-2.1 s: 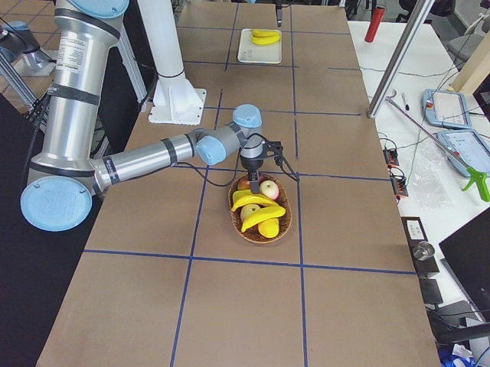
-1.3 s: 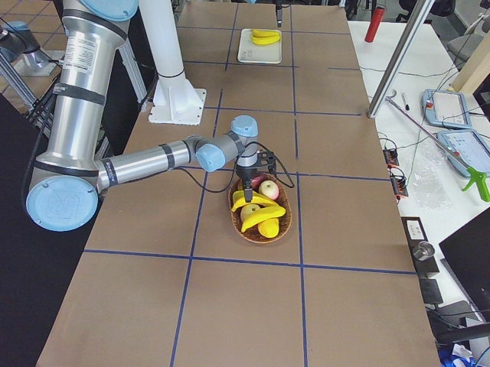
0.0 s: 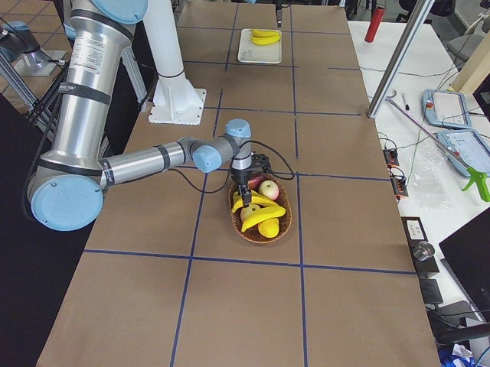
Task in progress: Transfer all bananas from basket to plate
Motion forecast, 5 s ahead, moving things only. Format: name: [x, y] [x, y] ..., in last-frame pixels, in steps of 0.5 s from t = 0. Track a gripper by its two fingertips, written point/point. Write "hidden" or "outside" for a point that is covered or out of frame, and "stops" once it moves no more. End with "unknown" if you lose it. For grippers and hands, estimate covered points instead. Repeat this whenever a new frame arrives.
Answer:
yellow banana: [255, 201] [259, 199] [263, 198] [268, 193] [275, 171] [289, 139] [294, 115] [294, 95] [291, 80] [284, 73] [280, 68]
robot's left gripper: [277, 22]/[278, 27] [277, 22]/[278, 28] [277, 22]/[278, 28] [277, 22]/[278, 28] [278, 22]/[279, 28] [280, 24]/[282, 28] [286, 26]/[290, 29] [284, 34]/[290, 35] [283, 39]/[292, 39] [280, 46]/[291, 46] [277, 54]/[288, 55]
robot's right gripper: [241, 194]/[246, 206] [241, 198]/[246, 207] [245, 199]/[249, 206] [252, 190]/[256, 197] [259, 167]/[263, 174] [275, 135]/[276, 143] [280, 101]/[281, 110] [281, 81]/[280, 90] [275, 73]/[275, 82] [268, 65]/[267, 74] [264, 59]/[263, 68]

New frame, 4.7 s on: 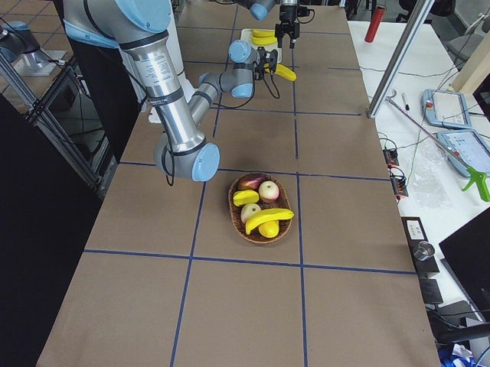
yellow banana: [282, 71] [279, 67] [278, 64] [277, 62] [276, 61] [276, 60] [277, 60] [278, 60] [280, 60] [283, 52] [285, 44]
robot's left gripper: [279, 49]/[290, 50] [276, 55]/[287, 56] [273, 60]/[284, 61] [272, 63]/[281, 64] [272, 64]/[281, 65] [274, 65]/[279, 66] [274, 65]/[279, 66] [275, 65]/[278, 66] [278, 63]/[281, 63] [285, 55]/[289, 56] [288, 46]/[291, 46]
robot's right gripper: [266, 63]/[265, 71] [263, 59]/[262, 67] [262, 54]/[261, 63] [261, 53]/[260, 62] [260, 52]/[258, 61] [259, 51]/[258, 60] [259, 51]/[258, 60] [260, 50]/[258, 62] [263, 48]/[260, 68] [269, 62]/[266, 80] [273, 81]/[271, 97]

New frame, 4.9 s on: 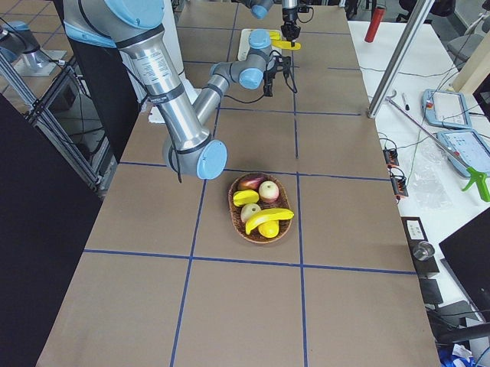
yellow banana: [286, 44] [279, 41] [273, 37] [270, 39] [267, 43] stops
robot's left gripper: [288, 46]/[292, 47] [284, 39]/[287, 41] [276, 37]/[279, 39] [272, 40]/[275, 42] [271, 41]/[274, 43] [270, 42]/[274, 44] [266, 39]/[274, 45] [266, 36]/[273, 42] [269, 31]/[274, 37] [270, 36]/[275, 41] [269, 41]/[273, 46]
robot's right gripper: [272, 79]/[270, 95] [278, 93]/[277, 108] [278, 93]/[277, 108] [278, 93]/[277, 108] [278, 94]/[277, 109] [278, 94]/[277, 109] [278, 93]/[278, 109] [284, 100]/[284, 116] [281, 121]/[284, 138] [271, 158]/[279, 176] [266, 190]/[276, 209]

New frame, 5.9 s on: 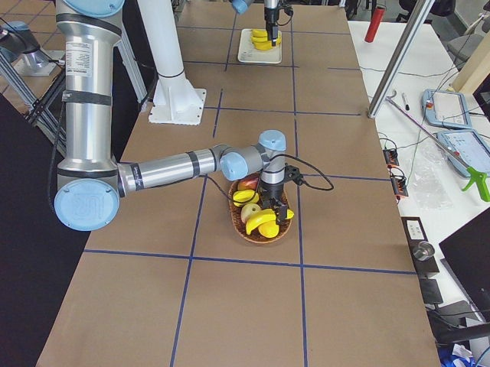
yellow banana: [268, 217] [269, 218] [269, 218] [270, 214] [273, 191] [276, 158] [279, 125] [278, 98] [272, 83] [267, 74] [267, 72]
robot's left gripper: [269, 41]/[273, 46] [268, 41]/[272, 47] [268, 42]/[272, 47] [268, 42]/[272, 47] [268, 42]/[272, 47] [268, 42]/[272, 47] [269, 42]/[273, 47] [272, 44]/[276, 49] [277, 52]/[282, 55] [278, 59]/[283, 61] [269, 66]/[275, 67]
robot's right gripper: [266, 208]/[278, 223] [264, 208]/[277, 222] [265, 212]/[274, 223] [267, 213]/[273, 220] [271, 193]/[276, 201] [280, 154]/[282, 162] [277, 119]/[277, 127] [269, 90]/[269, 98] [261, 75]/[261, 83] [257, 68]/[257, 76] [256, 66]/[256, 74]

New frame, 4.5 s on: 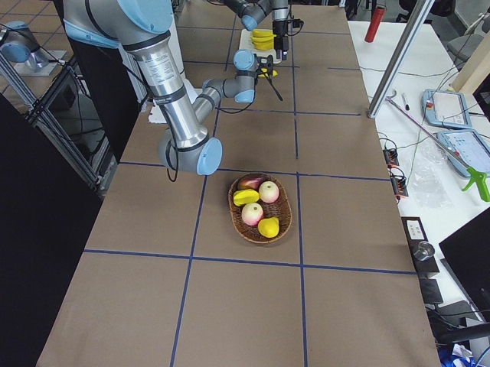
yellow banana: [267, 73] [267, 72] [266, 71] [266, 71] [266, 71] [266, 71] [266, 71] [266, 70] [268, 69] [272, 64] [276, 57]
robot's left gripper: [277, 60]/[283, 61] [268, 67]/[275, 67] [264, 72]/[269, 72] [264, 72]/[269, 73] [265, 73]/[268, 74] [265, 73]/[268, 74] [265, 73]/[268, 74] [265, 73]/[268, 74] [267, 72]/[270, 72] [277, 64]/[280, 65] [280, 57]/[284, 59]
robot's right gripper: [257, 68]/[257, 76] [256, 66]/[256, 74] [256, 66]/[256, 74] [255, 66]/[255, 74] [255, 66]/[255, 74] [255, 66]/[255, 74] [255, 66]/[255, 74] [255, 66]/[255, 74] [256, 61]/[256, 79] [263, 74]/[261, 91] [273, 88]/[270, 103]

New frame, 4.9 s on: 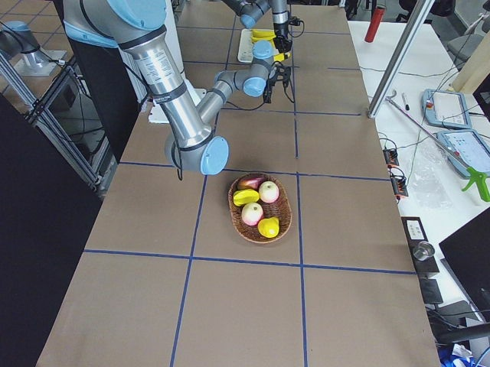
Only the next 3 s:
yellow banana: [277, 58] [270, 52] [264, 49] stops
robot's left gripper: [281, 58]/[285, 59] [276, 50]/[279, 52] [271, 43]/[274, 47] [270, 45]/[274, 48] [270, 48]/[274, 50] [273, 45]/[278, 47] [275, 43]/[282, 46]
robot's right gripper: [272, 86]/[269, 102] [276, 96]/[275, 110] [281, 104]/[281, 119] stops

